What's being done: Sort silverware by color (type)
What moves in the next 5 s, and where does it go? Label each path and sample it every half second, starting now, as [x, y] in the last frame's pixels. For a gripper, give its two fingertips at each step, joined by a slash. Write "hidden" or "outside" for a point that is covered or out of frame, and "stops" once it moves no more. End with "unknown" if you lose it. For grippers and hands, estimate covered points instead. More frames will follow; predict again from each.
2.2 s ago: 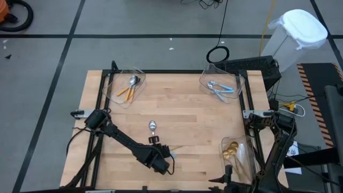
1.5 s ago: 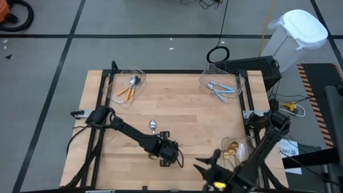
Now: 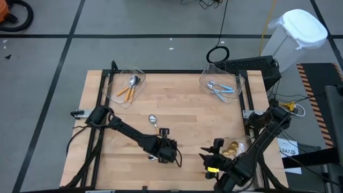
gold spoon: [160, 148] [160, 148] [160, 148] [160, 148] [160, 148] [160, 147] [169, 149] [175, 150] [175, 150] [176, 150] [185, 151]
robot's left gripper: [170, 143]/[170, 143] [162, 141]/[162, 141] [160, 137]/[160, 141] [157, 142]/[157, 147] [156, 141]/[156, 146] [157, 144]/[157, 145] [167, 146]/[167, 146] [172, 148]/[172, 148] stops
robot's right gripper: [200, 153]/[201, 147] [202, 156]/[203, 151] [205, 164]/[206, 159] [207, 170]/[208, 164] [207, 171]/[207, 166] [207, 171]/[207, 166] [201, 165]/[202, 160] [191, 158]/[193, 151] [183, 154]/[184, 147] [182, 153]/[183, 149] [186, 150]/[187, 149]

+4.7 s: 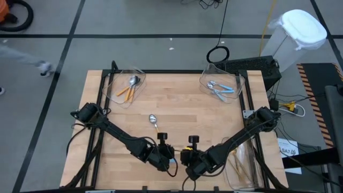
gold spoon: [176, 150] [191, 152] [206, 160] [222, 167] [237, 170] [239, 164] [238, 159] [237, 161] [237, 164] stops
robot's left gripper: [173, 149]/[173, 149] [173, 145]/[174, 150] [172, 144]/[174, 150] [172, 146]/[174, 153] [172, 146]/[174, 153] [172, 146]/[174, 153] [172, 146]/[174, 153] [172, 146]/[174, 153] [172, 146]/[174, 153] [170, 145]/[172, 152] [165, 151]/[166, 158]
robot's right gripper: [182, 151]/[183, 150] [196, 153]/[196, 152] [213, 163]/[213, 163] [235, 170]/[235, 170] [248, 177]/[248, 177] [248, 168]/[249, 167] [244, 162]/[245, 161] [244, 164]/[246, 163] [244, 167]/[247, 164] [222, 171]/[224, 165] [202, 174]/[203, 168]

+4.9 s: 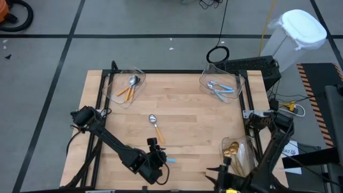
blue-handled spoon: [162, 159] [162, 158] [162, 158] [162, 158] [164, 157] [173, 151] [188, 132] [204, 112] [212, 104] [218, 94] [220, 86]
robot's left gripper: [166, 148]/[167, 155] [160, 160]/[160, 167] [160, 159]/[161, 166] [159, 157]/[160, 164] [160, 151]/[161, 158] [160, 151]/[162, 158] [160, 150]/[162, 157] [161, 150]/[163, 157] [162, 149]/[164, 155] [171, 143]/[173, 150] [172, 141]/[174, 147]
robot's right gripper: [206, 175]/[207, 169] [184, 166]/[185, 161] [168, 165]/[168, 160] [165, 161]/[165, 155] [168, 154]/[168, 153] [177, 150]/[177, 149] [189, 133]/[190, 132] [210, 112]/[210, 111] [218, 109]/[218, 108] [221, 95]/[222, 94] [223, 87]/[224, 86]

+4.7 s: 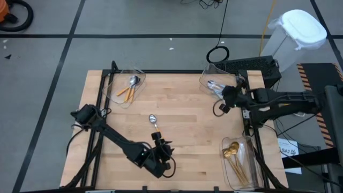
robot's left gripper: [172, 142]/[174, 148] [172, 141]/[174, 147] [172, 141]/[174, 148] [172, 141]/[174, 148] [172, 141]/[174, 148] [171, 145]/[172, 152] [158, 152]/[159, 159] stops
robot's right gripper: [223, 91]/[223, 90] [223, 86]/[223, 85] [222, 86]/[222, 85] [222, 88]/[223, 86] [214, 89]/[218, 84] [197, 104]/[200, 98] [177, 128]/[179, 121] [161, 136]/[164, 129] [159, 138]/[161, 132] [164, 132]/[165, 131] [166, 132]/[166, 131]

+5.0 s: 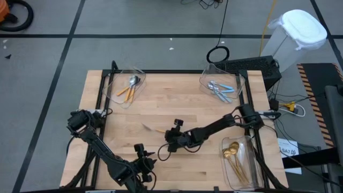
orange-handled spoon: [156, 130] [163, 139] [168, 145] [171, 148] [171, 148] [171, 147] [171, 146] [164, 128] [149, 102] [132, 78] [127, 83]
robot's left gripper: [155, 153]/[157, 159] [155, 149]/[157, 155] [165, 149]/[167, 155] [173, 146]/[174, 153] [177, 150]/[178, 155] [177, 150]/[177, 153] [174, 148]/[174, 150] [162, 130]/[162, 132] [151, 94]/[152, 95] [132, 77]/[133, 78] [124, 82]/[125, 83]
robot's right gripper: [166, 132]/[166, 131] [173, 136]/[173, 135] [180, 145]/[180, 144] [184, 148]/[184, 147] [186, 147]/[186, 147] [186, 147]/[186, 147] [186, 147]/[186, 146] [187, 150]/[188, 148] [195, 150]/[196, 147] [203, 150]/[204, 146] [203, 149]/[205, 145]

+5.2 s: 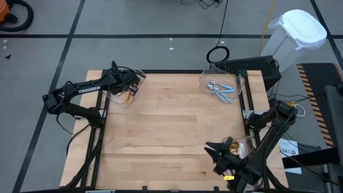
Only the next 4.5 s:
orange-handled spoon: [126, 84] [123, 88] stops
robot's left gripper: [123, 82]/[125, 83] [127, 81]/[132, 84] [144, 86]/[148, 91] [159, 100]/[161, 104] [165, 116]/[166, 118] [160, 120]/[160, 121] [151, 119]/[151, 119] [148, 119]/[148, 119] [147, 118]/[147, 118] [141, 115]/[141, 115]
robot's right gripper: [204, 147]/[206, 143] [212, 137]/[214, 132] [221, 126]/[222, 123] [227, 116]/[227, 115] [222, 125]/[222, 125] [218, 131]/[218, 131] [218, 131]/[218, 131] [218, 129]/[218, 129] [217, 126]/[217, 126] [215, 121]/[215, 121]

